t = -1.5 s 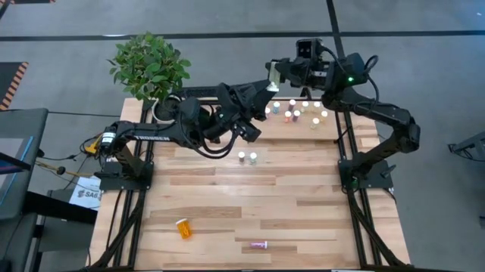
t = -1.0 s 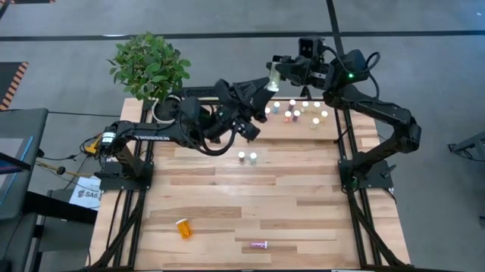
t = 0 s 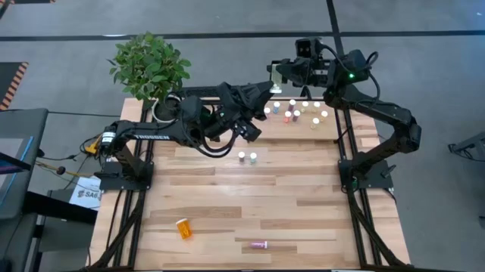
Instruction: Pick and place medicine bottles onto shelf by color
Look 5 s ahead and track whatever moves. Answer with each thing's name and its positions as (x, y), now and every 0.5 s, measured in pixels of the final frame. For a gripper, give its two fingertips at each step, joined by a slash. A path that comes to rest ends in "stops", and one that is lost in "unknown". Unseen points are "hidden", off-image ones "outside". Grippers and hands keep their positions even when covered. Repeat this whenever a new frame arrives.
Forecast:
pale yellow vial with white cap: (277, 79) (277, 80) (278, 82) (279, 84) (273, 147) (271, 159) stops
robot's left gripper: (275, 84)/(278, 87) (277, 88)/(280, 90) (278, 89)/(280, 90) (278, 90)/(280, 92) (275, 85)/(277, 88) (268, 107)/(270, 112) (265, 133)/(267, 138) (242, 148)/(247, 156) (219, 155)/(224, 166) (227, 158)/(233, 168) (222, 158)/(230, 167)
robot's right gripper: (278, 65)/(270, 65) (276, 66)/(269, 67) (277, 71)/(270, 72) (284, 71)/(273, 70) (287, 80)/(275, 79) (331, 94)/(317, 88) (302, 99)/(303, 91) (297, 133)/(300, 123) (298, 140)/(297, 129) (279, 153)/(276, 145) (277, 159)/(274, 151)

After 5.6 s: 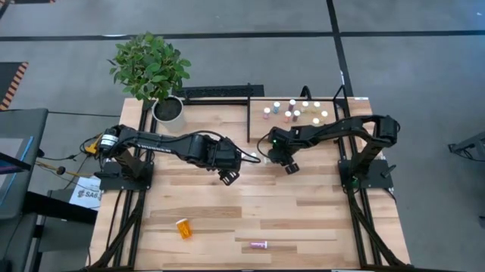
pale yellow vial with white cap: (271, 159) (278, 145) (293, 129) (295, 120) (287, 124) (287, 127) (286, 126) (286, 126) (285, 124) (272, 125) (271, 138)
robot's left gripper: (221, 156)/(229, 165) (226, 147)/(233, 156) (264, 126)/(267, 138) (280, 114)/(280, 128) (280, 116)/(281, 130) (279, 116)/(281, 130) (280, 119)/(281, 128) (280, 121)/(281, 127) (279, 120)/(280, 125) (268, 123)/(271, 127) (267, 137)/(270, 140)
robot's right gripper: (277, 163)/(274, 157) (278, 150)/(277, 145) (296, 136)/(297, 130) (296, 127)/(296, 120) (290, 130)/(289, 123) (288, 132)/(287, 125) (288, 132)/(287, 124) (288, 130)/(288, 123) (297, 129)/(297, 115) (322, 125)/(325, 112) (334, 117)/(340, 105)

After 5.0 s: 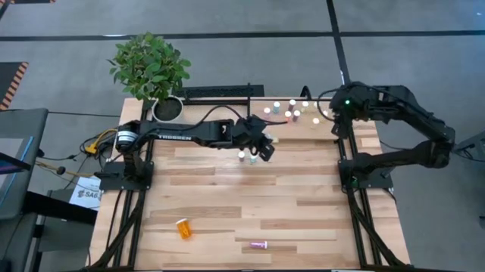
pale yellow vial with white cap: (271, 138) (269, 138) (269, 143) (270, 151) (269, 150) hidden hidden hidden hidden hidden hidden
robot's left gripper: (267, 137)/(270, 140) (265, 137)/(268, 140) (266, 141)/(269, 145) (267, 149)/(270, 153) (262, 152)/(265, 156) (241, 164)/(244, 167) (222, 157)/(226, 160) (219, 154)/(223, 156) (218, 151)/(223, 154) (216, 150)/(224, 155) (201, 168)/(208, 176)
robot's right gripper: (334, 117)/(340, 105) (349, 109)/(359, 100) (353, 106)/(365, 98) (353, 102)/(364, 95) (348, 100)/(358, 91) (341, 101)/(352, 93) (334, 98)/(343, 89) (332, 98)/(342, 90) (332, 99)/(342, 90) (332, 99)/(342, 90) (334, 102)/(343, 94)

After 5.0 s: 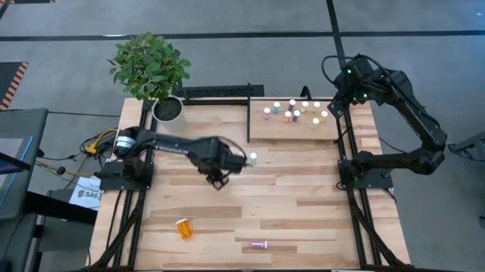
robot's left gripper: (201, 168)/(208, 176) (184, 202)/(194, 207) (177, 234)/(189, 232) (177, 232)/(188, 229) (187, 236)/(198, 234) (186, 235)/(197, 233) (186, 230)/(198, 227) (190, 220)/(202, 216) (172, 233)/(180, 224) (173, 230)/(181, 222) (174, 228)/(181, 220)
robot's right gripper: (334, 102)/(343, 94) (335, 108)/(344, 100) (335, 118)/(343, 110) (334, 120)/(342, 111) (334, 119)/(342, 110) stops

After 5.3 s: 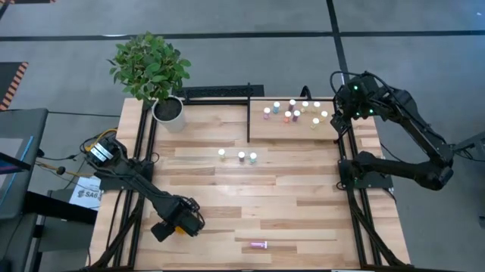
orange pill bottle with white cap: (181, 227) hidden (211, 198) (233, 177) (252, 157) (258, 149) (262, 150) (269, 155) (277, 159) (284, 163) (282, 163)
robot's left gripper: (176, 224)/(184, 217) (183, 216)/(190, 211) (205, 195)/(210, 190) (237, 175)/(243, 173) (254, 148)/(259, 151) (261, 142)/(266, 148) (267, 144)/(270, 151) (281, 152)/(284, 161) (299, 161)/(303, 169) (292, 156)/(298, 161) (278, 153)/(285, 157)

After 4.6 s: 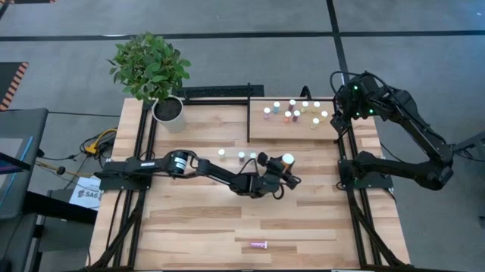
orange pill bottle with white cap: (286, 164) (281, 162) (276, 161) (276, 163) stops
robot's left gripper: (288, 155)/(294, 160) (277, 154)/(283, 158) (274, 154)/(281, 157) (271, 153)/(282, 158) (273, 166)/(287, 175) (256, 190)/(267, 204) (261, 228)/(262, 248) (259, 234)/(261, 253) (258, 234)/(259, 253) (257, 234)/(258, 253) (258, 236)/(258, 247)

